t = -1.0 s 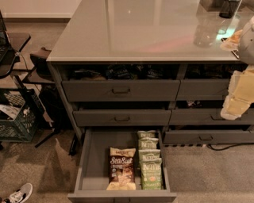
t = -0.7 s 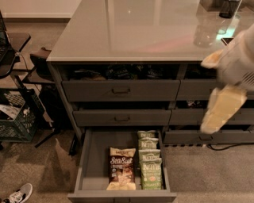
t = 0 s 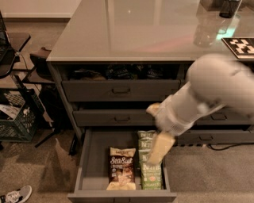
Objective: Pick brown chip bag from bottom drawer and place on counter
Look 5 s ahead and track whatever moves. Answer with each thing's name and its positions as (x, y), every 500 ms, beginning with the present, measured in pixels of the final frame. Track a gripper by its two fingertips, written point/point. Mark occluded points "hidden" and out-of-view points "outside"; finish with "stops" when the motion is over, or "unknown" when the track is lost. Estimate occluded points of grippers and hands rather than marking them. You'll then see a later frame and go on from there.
robot gripper with yellow fingers: (151, 163)/(147, 111) (125, 166)/(126, 122) (104, 159)/(112, 124) (102, 158)/(110, 126) (104, 162)/(113, 130) (107, 167)/(117, 135) (112, 173)/(121, 143) (115, 178)/(124, 150) (116, 182)/(126, 156) (118, 183)/(127, 157) (119, 186)/(127, 160)

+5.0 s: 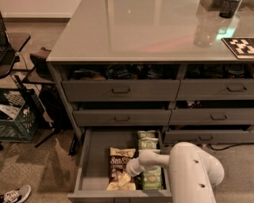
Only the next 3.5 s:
brown chip bag: (122, 169) (121, 170) (120, 171) (121, 172) (122, 173) (132, 158) (137, 146) (138, 139)
gray drawer: (123, 165) (123, 165) (123, 166) (123, 168) stops
robot gripper with yellow fingers: (119, 186)/(127, 160) (119, 183)/(125, 162) (119, 179)/(123, 165) (120, 176)/(123, 166) (121, 174)/(123, 167) (132, 159)/(134, 152) (136, 147)/(138, 141) (137, 141)/(139, 135)

